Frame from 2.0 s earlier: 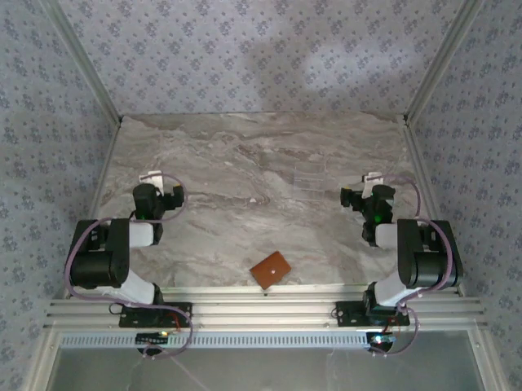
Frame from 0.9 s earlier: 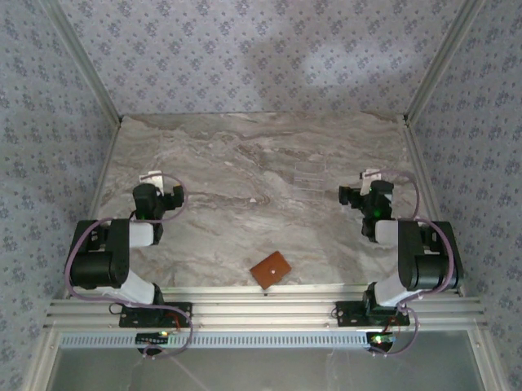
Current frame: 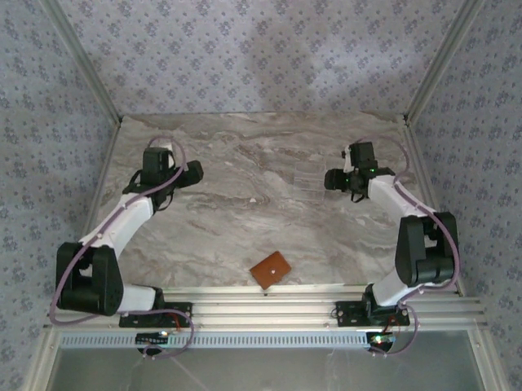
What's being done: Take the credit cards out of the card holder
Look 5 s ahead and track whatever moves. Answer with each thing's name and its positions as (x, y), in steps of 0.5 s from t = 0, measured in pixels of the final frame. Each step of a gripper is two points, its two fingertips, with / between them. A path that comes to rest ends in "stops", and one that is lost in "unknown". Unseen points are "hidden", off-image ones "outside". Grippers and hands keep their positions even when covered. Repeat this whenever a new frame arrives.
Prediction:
clear acrylic card stand: (310, 181) (310, 181) (308, 179) (308, 179) (307, 179) (292, 178) (272, 177) (266, 177) stops
robot's left gripper: (170, 176)/(196, 168) (189, 179)/(213, 172) (189, 181)/(213, 174) (188, 180)/(213, 173) (188, 181)/(213, 174) (185, 183)/(210, 176) (182, 182)/(208, 176) (183, 184)/(208, 178) (182, 182)/(208, 176) (177, 177)/(205, 172) (170, 187)/(198, 184)
robot's right gripper: (330, 181)/(347, 183) (321, 191)/(330, 192) (321, 188)/(327, 189) (322, 182)/(328, 183) (322, 183)/(326, 184) (311, 184)/(312, 184) (283, 177)/(284, 177) (280, 180)/(282, 180) (280, 180)/(290, 181) (271, 204)/(290, 215) (277, 251)/(297, 272)

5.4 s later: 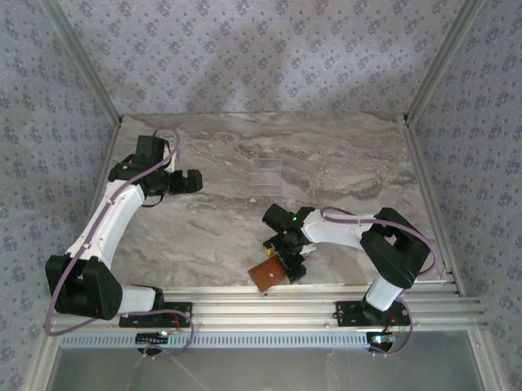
brown leather card holder: (268, 273) (267, 257) (266, 240) (265, 230) (263, 228) (263, 228) (264, 228) (264, 227) (264, 228) (264, 229) (262, 232)
robot's left gripper: (169, 187)/(197, 183) (168, 187)/(197, 183) (171, 189)/(199, 184) (179, 194)/(207, 188) (184, 197)/(211, 191) (198, 204)/(223, 196) (200, 207)/(224, 198) stops
robot's right gripper: (272, 256)/(287, 279) (271, 248)/(284, 265) (259, 225)/(277, 230) (257, 219)/(276, 221) (255, 210)/(276, 211) (264, 219)/(275, 211) (266, 231)/(268, 219) (269, 234)/(268, 222) (269, 229)/(268, 218) (267, 236)/(266, 226) (268, 237)/(267, 224)

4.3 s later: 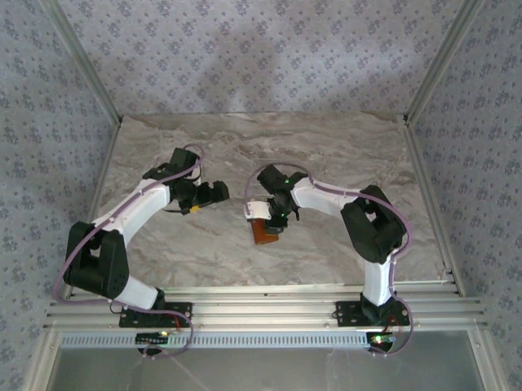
brown leather card holder: (264, 228) (263, 231) (260, 233) (248, 231) (243, 231) (243, 231) (243, 231) (243, 231) (244, 230) (242, 227) (239, 227)
robot's left gripper: (201, 207)/(225, 198) (201, 207)/(225, 198) (201, 207)/(225, 198) (202, 211)/(226, 201) (206, 211)/(227, 202) (200, 210)/(222, 199) (198, 209)/(220, 199) (198, 209)/(220, 199) (203, 211)/(225, 201) (215, 218)/(233, 211) (221, 222)/(240, 213)
robot's right gripper: (268, 231)/(267, 222) (268, 237)/(267, 224) (268, 237)/(266, 227) (251, 231)/(252, 228) (246, 228)/(250, 217) (249, 212)/(261, 210) (246, 224)/(263, 225) (254, 228)/(263, 228) (262, 230)/(263, 230) (255, 219)/(255, 219) (249, 219)/(249, 219)

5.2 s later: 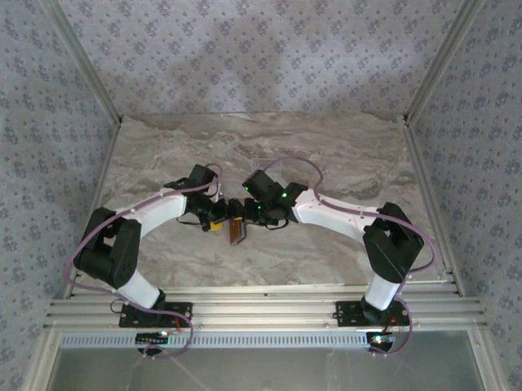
brown leather card holder: (238, 227) (238, 226) (239, 225) (240, 225) (242, 224) (245, 224) (249, 225) (251, 225) (253, 226) (255, 227) (257, 227)
robot's left gripper: (223, 226)/(242, 217) (220, 225)/(240, 218) (214, 224)/(234, 218) (208, 219)/(228, 213) (209, 219)/(229, 213) (208, 223)/(228, 217) (199, 220)/(219, 216) (199, 219)/(219, 214) (226, 218)/(241, 215) (233, 217)/(243, 215) (232, 230)/(240, 229)
robot's right gripper: (248, 218)/(249, 218) (251, 216)/(251, 216) (256, 218)/(257, 218) (248, 214)/(248, 214) (253, 216)/(253, 216) (276, 220)/(276, 220) (283, 223)/(283, 223) (285, 225)/(285, 225) (286, 226)/(287, 226) (287, 223)/(287, 223) (292, 223)/(292, 223)

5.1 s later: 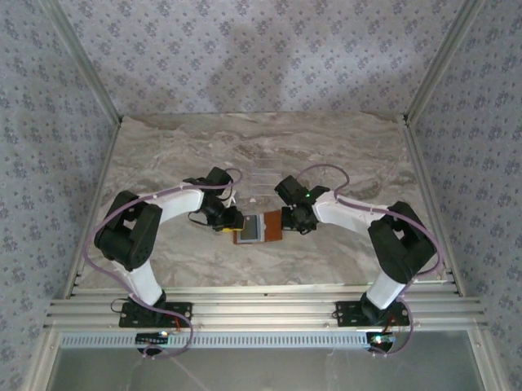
robot's right gripper: (293, 225)/(294, 225) (296, 224)/(306, 225) (267, 213)/(277, 214) (266, 230)/(271, 230) (270, 231)/(273, 231) (267, 226)/(270, 226) (261, 223)/(265, 224) (261, 226)/(266, 227) (262, 227)/(266, 228) (266, 227)/(269, 228) (264, 224)/(273, 226)

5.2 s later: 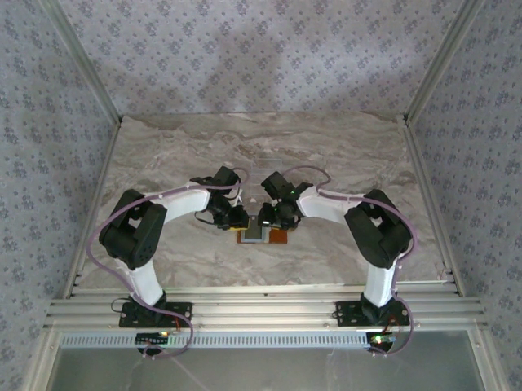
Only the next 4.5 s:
robot's right gripper: (263, 224)/(273, 226) (262, 225)/(273, 226) (262, 225)/(273, 226) (265, 225)/(273, 226) (265, 223)/(275, 224) (261, 224)/(267, 225) (263, 225)/(266, 226) (261, 225)/(264, 226) stops

